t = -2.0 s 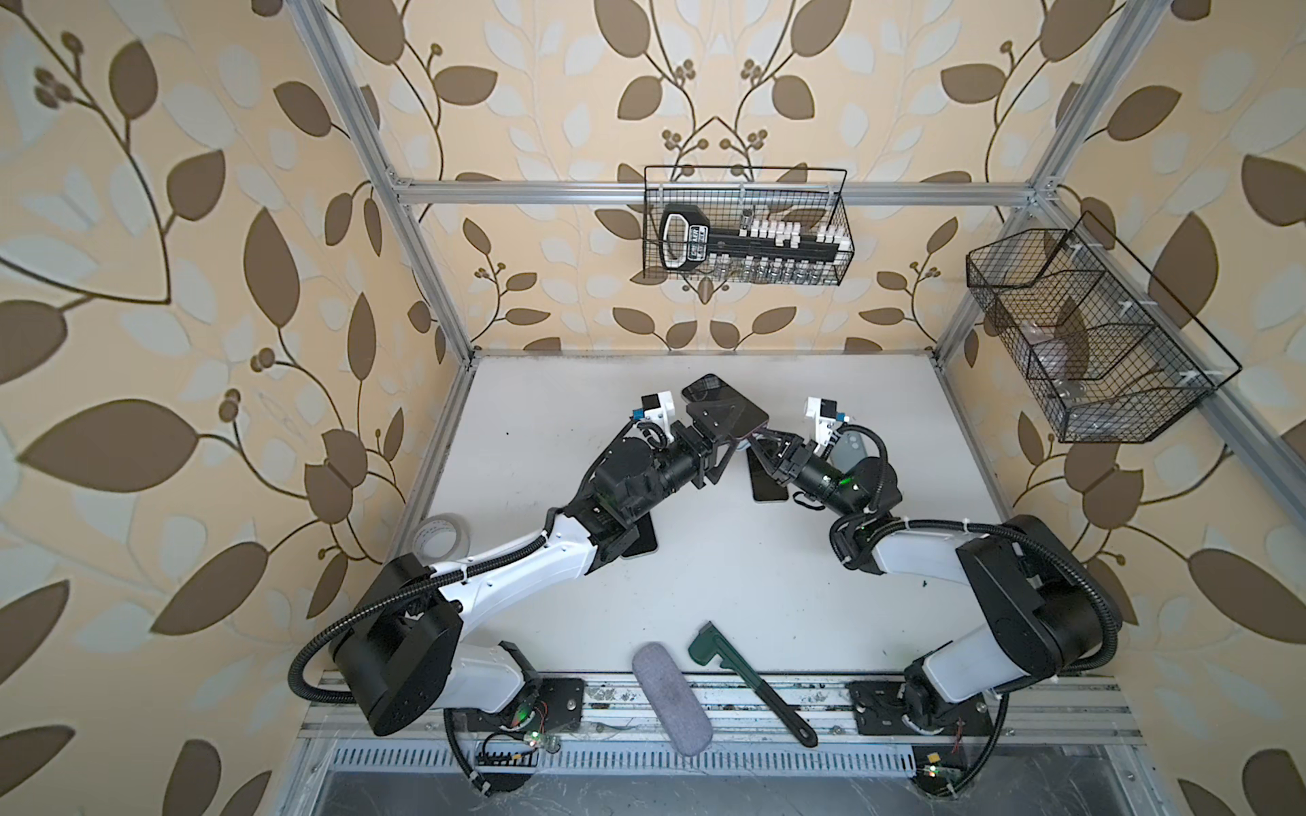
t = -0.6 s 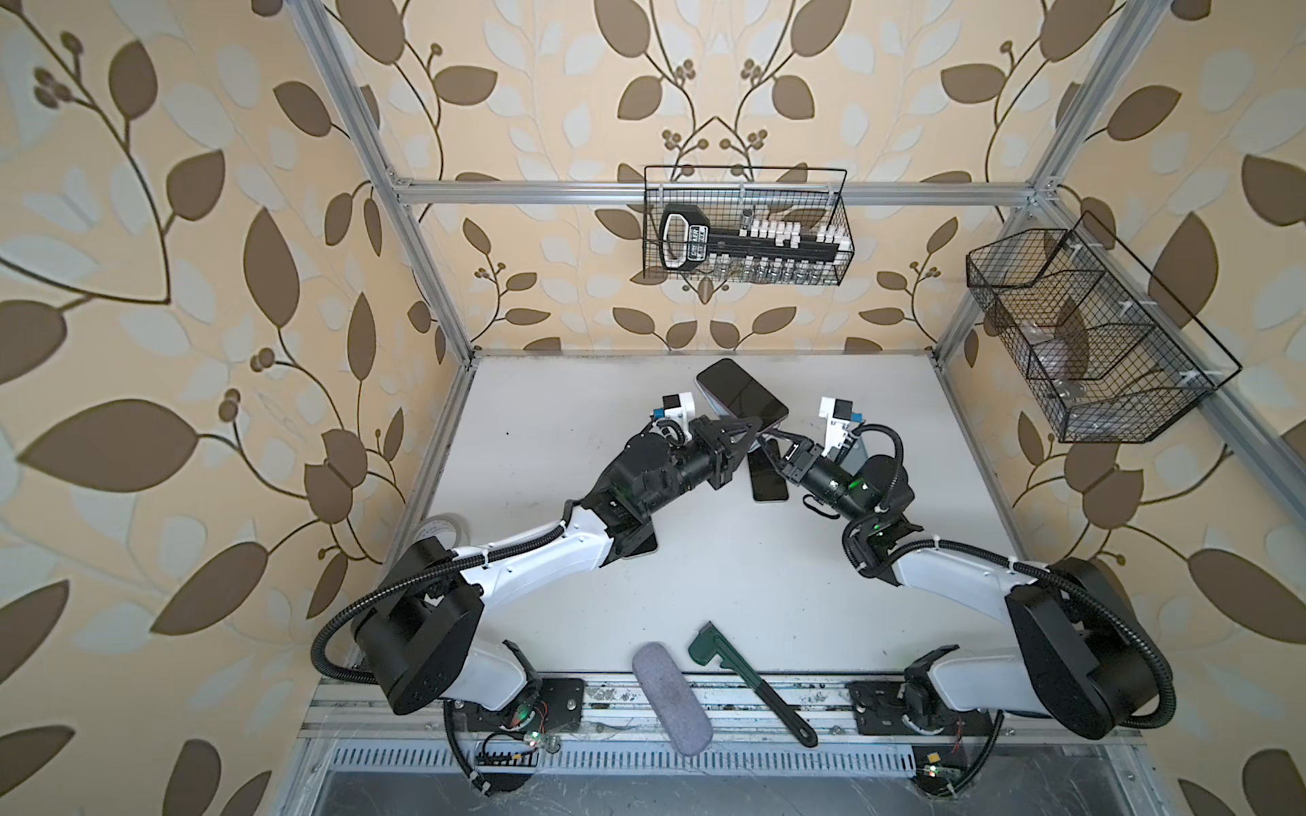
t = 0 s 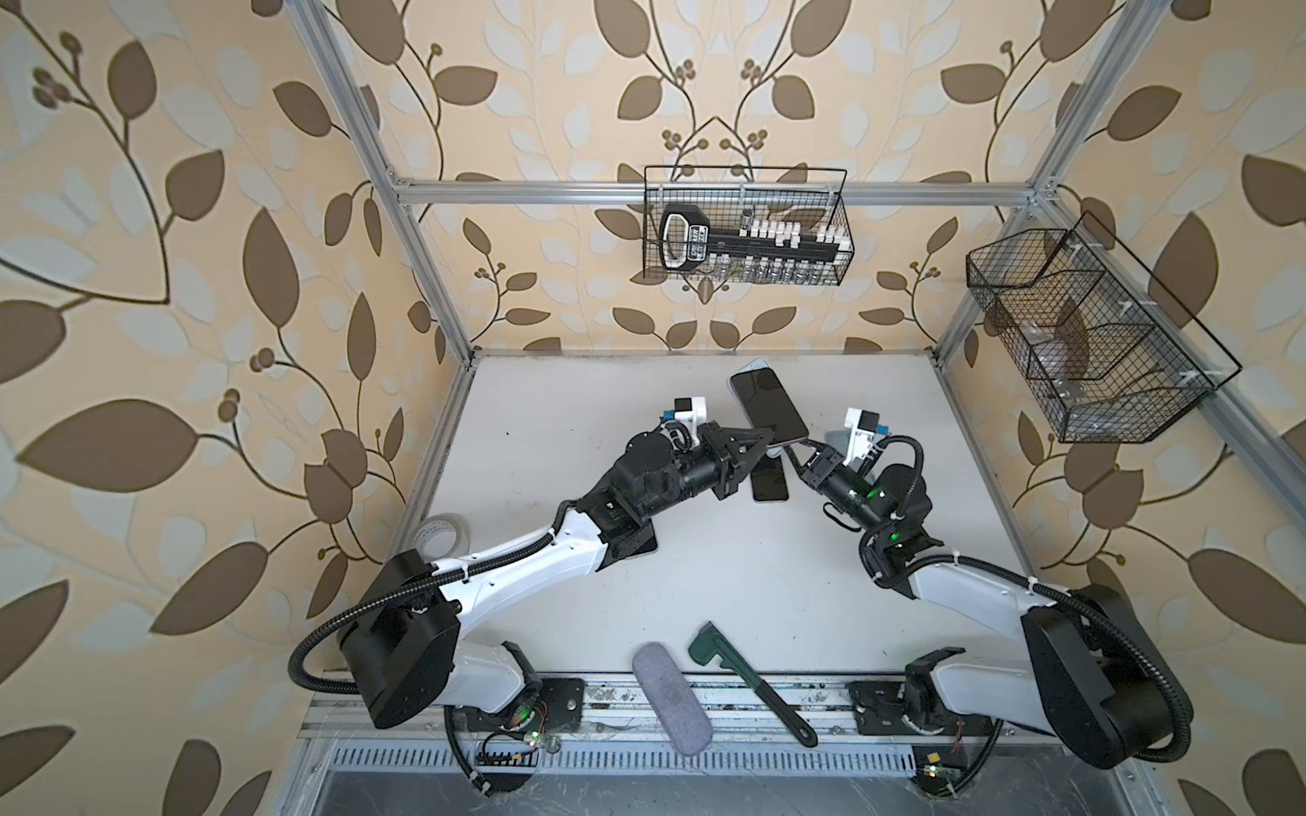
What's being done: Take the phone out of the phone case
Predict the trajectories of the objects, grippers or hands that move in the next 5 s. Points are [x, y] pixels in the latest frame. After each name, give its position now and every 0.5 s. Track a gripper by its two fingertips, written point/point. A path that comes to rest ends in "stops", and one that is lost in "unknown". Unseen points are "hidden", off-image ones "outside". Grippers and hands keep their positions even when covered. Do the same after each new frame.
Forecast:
black smartphone: [769, 406] [759, 375] [747, 384] [725, 390] [707, 393] [698, 398] [698, 412] [704, 438] [712, 467] stops
light blue phone case: [769, 404] [784, 435] [813, 450] [816, 462] [812, 471] stops
robot's left gripper: [768, 432]/[769, 429] [763, 409]/[763, 406] [756, 420]/[756, 418] [726, 419]/[727, 416] [712, 421]/[713, 419] [702, 424]/[702, 421] [703, 436]/[703, 433] [706, 461]/[708, 460] [712, 492]/[714, 490] stops
robot's right gripper: [783, 436]/[783, 437] [797, 453]/[798, 454] [832, 469]/[833, 471] [826, 483]/[827, 485] [818, 489]/[821, 494] [815, 485]/[826, 501] [826, 485]/[842, 502] [830, 468]/[865, 492] [823, 476]/[860, 496] stops

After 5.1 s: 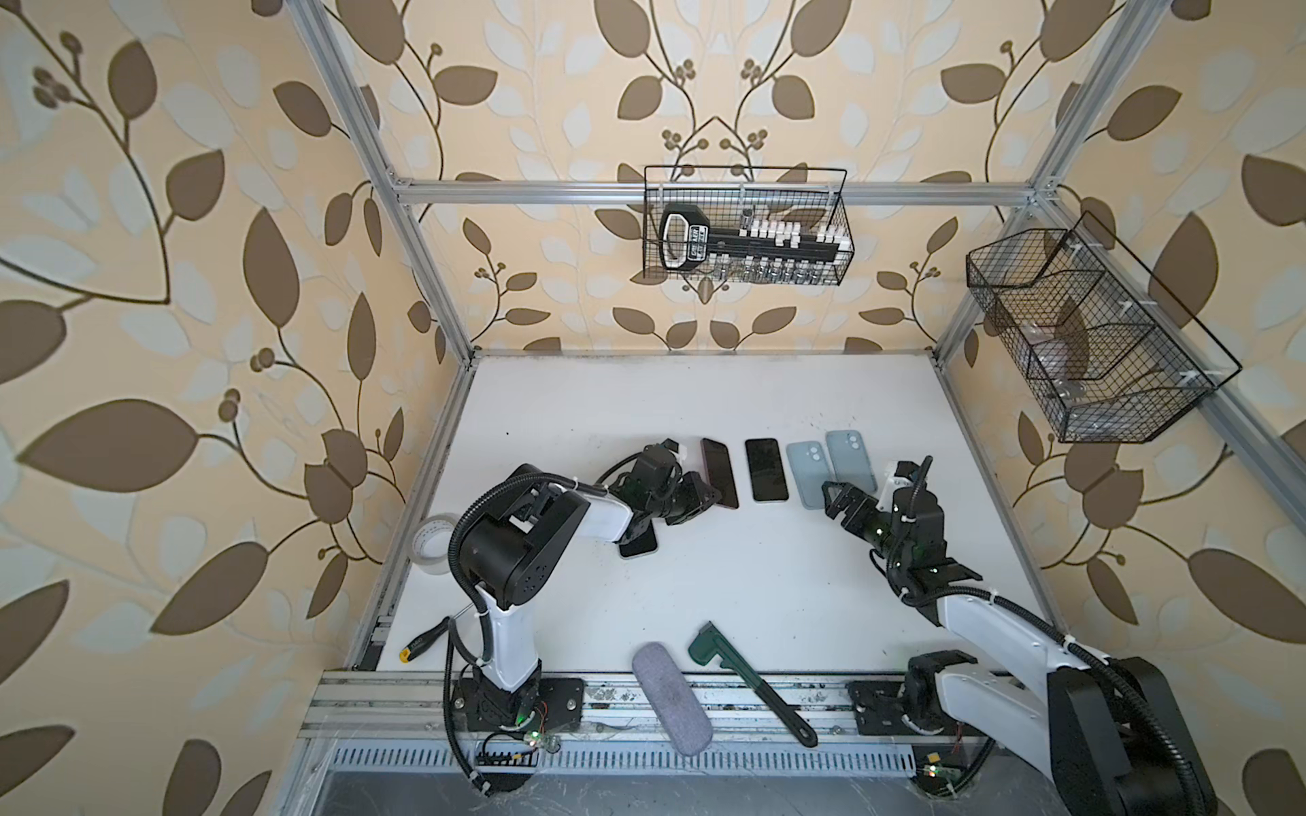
robot's left gripper: [717, 497]/[720, 495] [710, 497]/[720, 491] [702, 499]/[719, 491] [666, 456]/[705, 438] [532, 439]/[574, 408] [512, 460]/[551, 426] [503, 462]/[536, 423] [504, 462]/[535, 422] [505, 464]/[535, 423] [509, 463]/[537, 422] [540, 484]/[566, 443]
robot's right gripper: [826, 486]/[863, 506] [826, 488]/[863, 509] [824, 489]/[861, 510] [782, 475]/[823, 484] [691, 492]/[738, 484] [620, 521]/[669, 506] [611, 536]/[659, 521] [611, 537]/[657, 521] [617, 535]/[653, 522] [628, 532]/[662, 519] [641, 526]/[674, 513]

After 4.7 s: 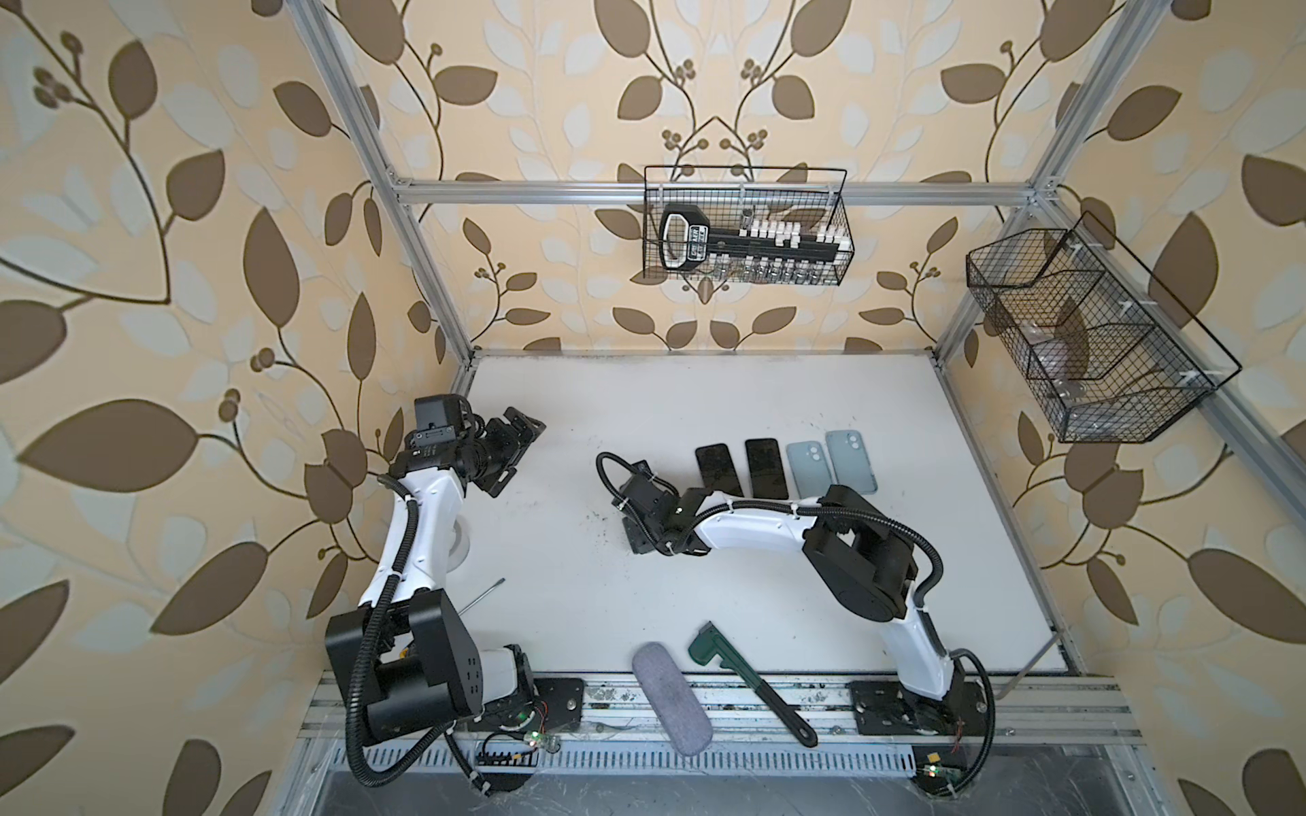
black smartphone in pale case: [645, 516] [657, 510] [661, 502] [664, 492] [665, 493] [662, 490] [665, 491] [662, 490] [660, 464] [667, 439] [669, 433]
robot's left gripper: [516, 467]/[543, 426] [548, 487]/[573, 446] [587, 497]/[611, 462] [625, 486]/[642, 464] [640, 480]/[649, 469] [648, 478]/[651, 476] [654, 478]/[656, 475] [653, 476]/[655, 473] [640, 451]/[642, 447] [644, 426]/[646, 422] [648, 420]/[650, 417]
robot's right gripper: [636, 529]/[668, 516] [649, 525]/[681, 511] [653, 515]/[685, 504] [651, 505]/[682, 497] [649, 507]/[680, 501] [648, 505]/[678, 499] [656, 505]/[686, 500] [678, 486]/[708, 482] [717, 456]/[756, 453] [748, 459]/[778, 462] [744, 463]/[763, 466]

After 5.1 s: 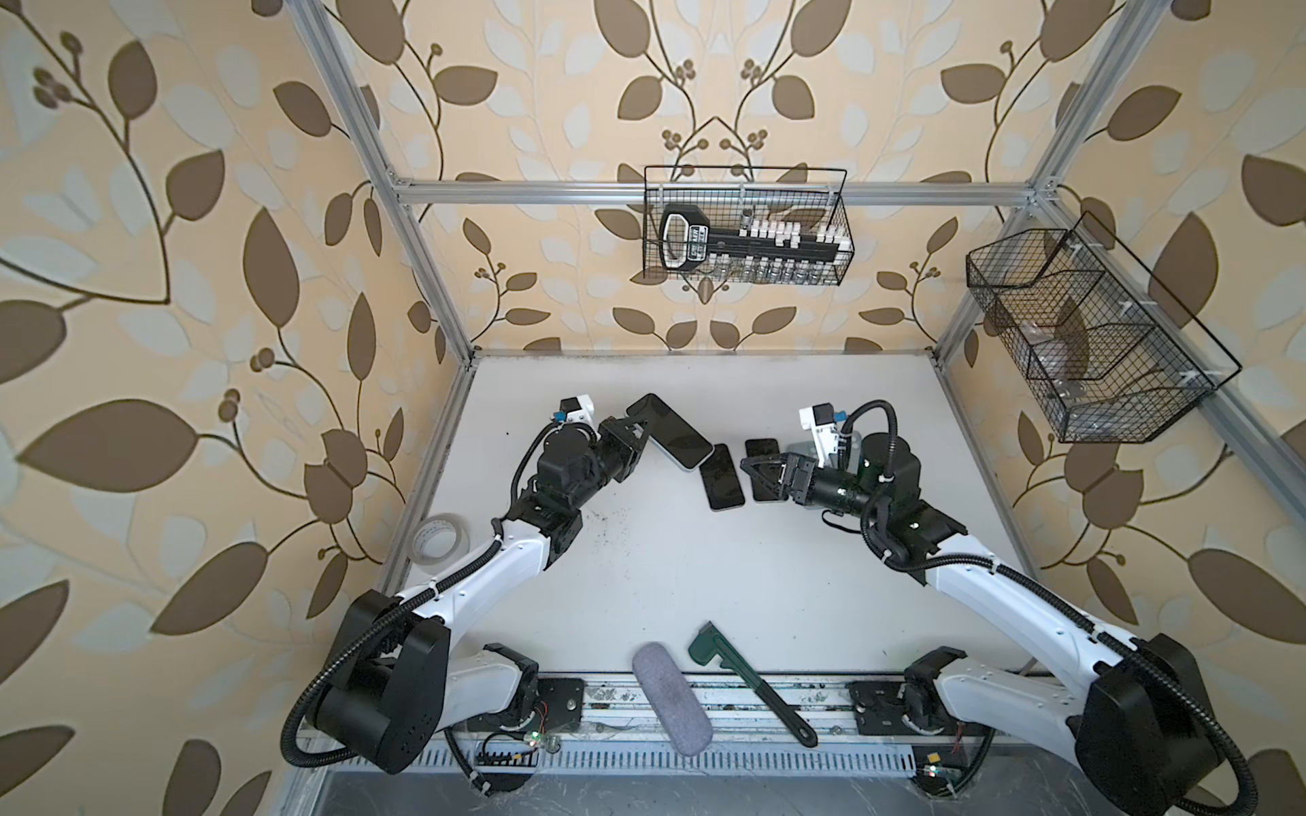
black smartphone in pale case: [669, 432] [693, 430] [701, 430] stops
robot's left gripper: [651, 421]/[652, 417] [677, 423]/[678, 420] [682, 419]/[683, 416] stops
robot's right gripper: [743, 463]/[761, 467] [728, 466]/[739, 473] [714, 468]/[721, 477] [708, 463]/[709, 468] stops

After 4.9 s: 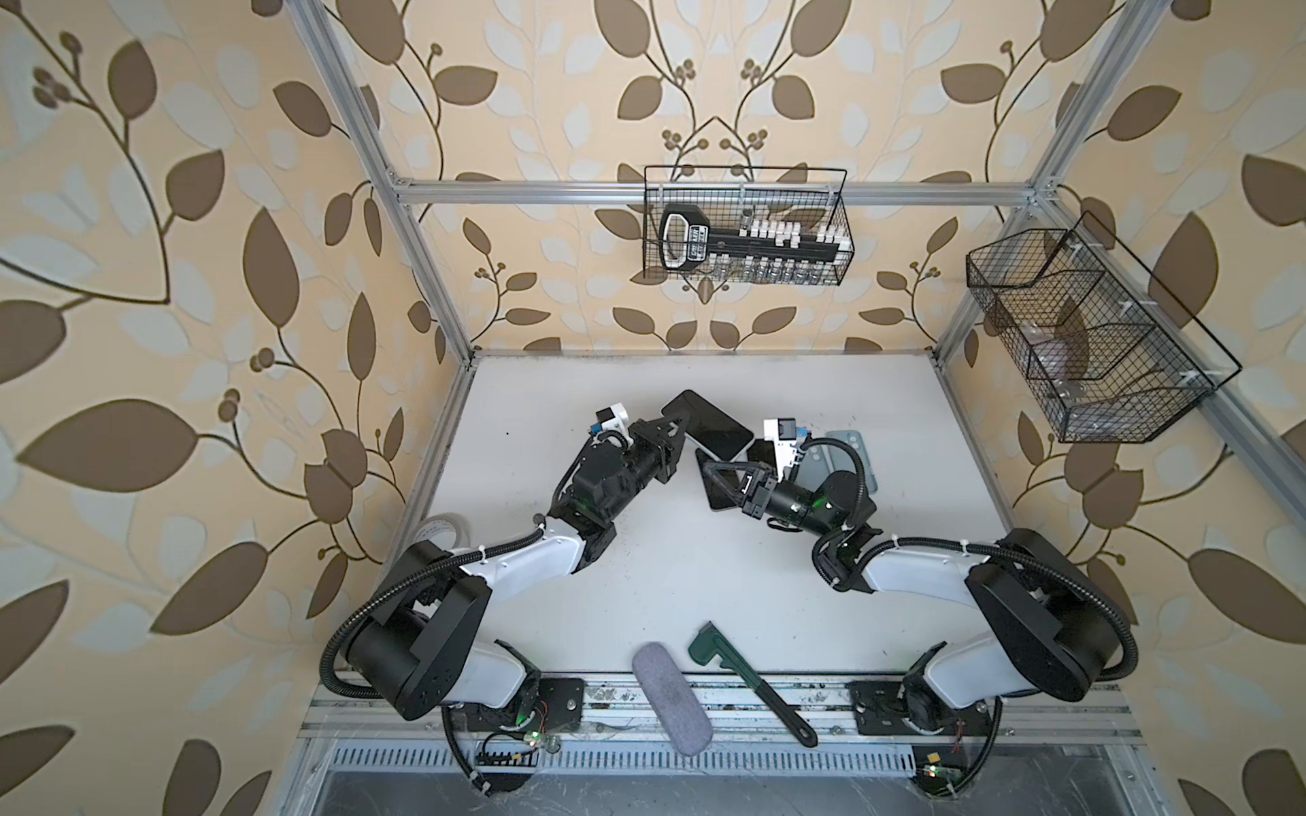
black smartphone in pale case: [708, 424] [710, 428] [720, 432] [725, 428] [716, 416] [690, 400] [693, 413] [696, 427] [698, 439] stops
robot's left gripper: [689, 418]/[688, 414] [693, 421]/[692, 417] [700, 422]/[700, 418] [707, 415]/[707, 412] [691, 402]/[693, 399] [682, 383]/[685, 381] [691, 412]/[693, 412] [694, 418]/[696, 418] stops
robot's right gripper: [705, 468]/[706, 467] [708, 474]/[709, 473] [715, 478]/[716, 477] [715, 492]/[719, 486] [736, 510]/[746, 486] [760, 486]/[769, 461] [739, 507]/[743, 486] [719, 507]/[721, 489] [713, 500]/[713, 485] stops

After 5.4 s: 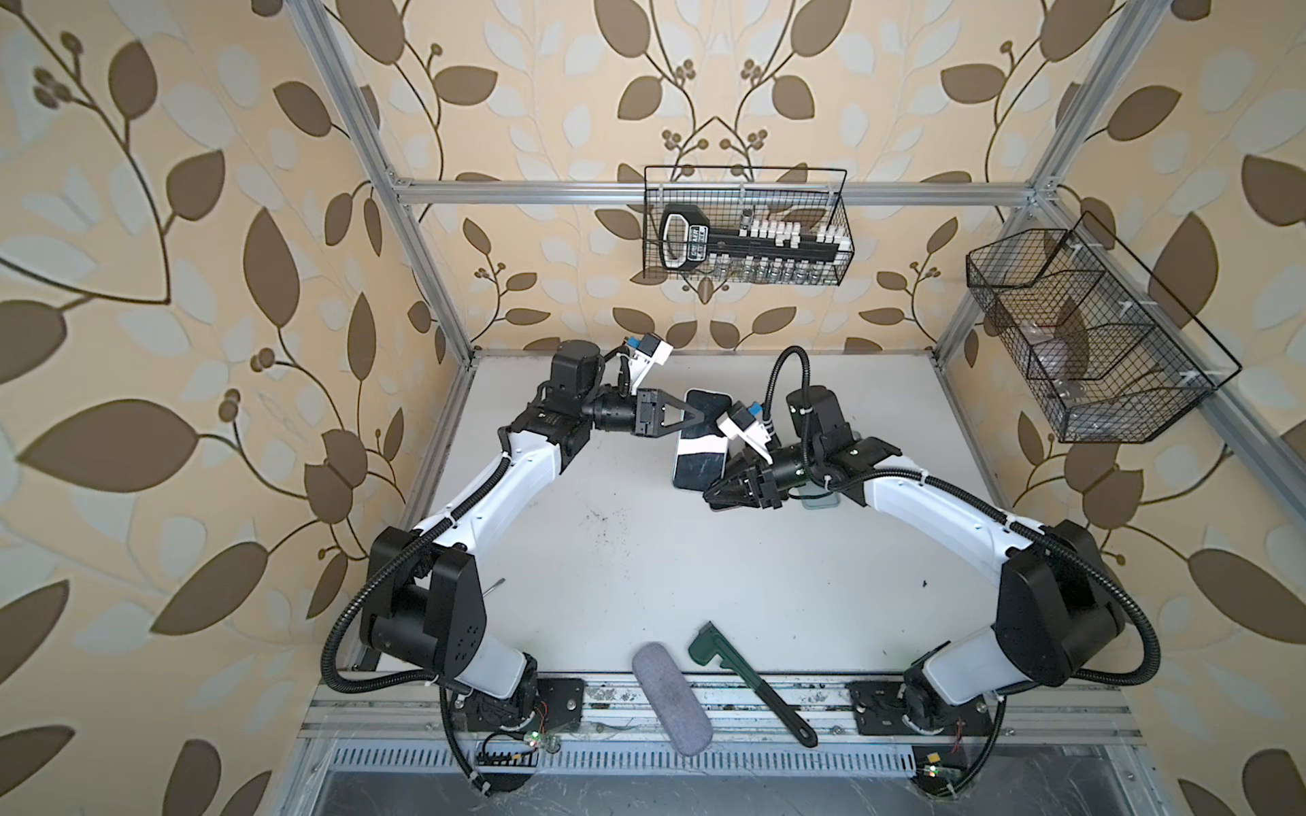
black smartphone in pale case: [702, 441] [703, 438] [704, 436] [706, 435] [714, 437] [712, 424] [705, 420] [692, 416] [682, 428] stops
robot's left gripper: [702, 417]/[703, 417] [702, 414]/[703, 414] [702, 412]/[703, 412] [703, 410]/[704, 410] [709, 409]/[710, 408] [707, 401]/[708, 398] [704, 395]/[706, 392] [677, 396]/[678, 394] [663, 417]/[663, 414] stops
robot's right gripper: [705, 497]/[704, 490] [706, 502]/[704, 493] [707, 499]/[705, 494] [708, 497]/[707, 494] [718, 501]/[717, 497] [719, 504]/[718, 503] [727, 504]/[726, 492] [729, 490]/[739, 463] [729, 461]/[740, 460] stops

